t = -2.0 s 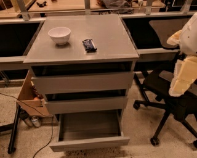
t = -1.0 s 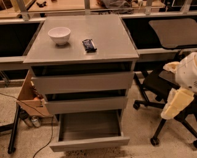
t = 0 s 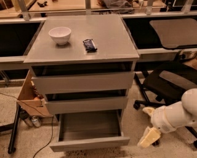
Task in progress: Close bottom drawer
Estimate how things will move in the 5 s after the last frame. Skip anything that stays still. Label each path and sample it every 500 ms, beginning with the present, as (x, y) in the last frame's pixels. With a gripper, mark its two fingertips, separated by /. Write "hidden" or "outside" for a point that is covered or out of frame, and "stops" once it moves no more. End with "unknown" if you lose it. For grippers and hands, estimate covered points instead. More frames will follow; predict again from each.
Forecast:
grey drawer: (90, 131) (90, 131) (90, 131) (90, 131) (90, 131) (90, 131) (90, 131) (90, 131) (90, 131) (90, 130) (89, 127)
white gripper with yellow fingers: (143, 110)/(139, 146) (135, 125)/(129, 156) (129, 135)/(124, 157) (126, 142)/(121, 157) (126, 142)/(121, 157) (125, 143)/(120, 157) (123, 148)/(116, 157) (122, 151)/(113, 157) (119, 150)/(110, 157) (113, 146)/(106, 153) (107, 139)/(99, 147)

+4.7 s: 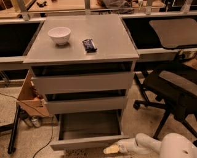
grey drawer: (90, 130) (89, 125) (89, 122) (89, 121) (89, 119) (89, 118) (88, 117) stops
white gripper with yellow fingers: (112, 144)/(104, 151) (104, 137)/(97, 145) (100, 132)/(93, 140) (96, 129)/(90, 137) (94, 127)/(87, 134) (92, 126)/(84, 132) (90, 124)/(82, 129) (89, 123)/(81, 127) (88, 123)/(80, 127) (89, 124)/(82, 129) (92, 126)/(84, 132)

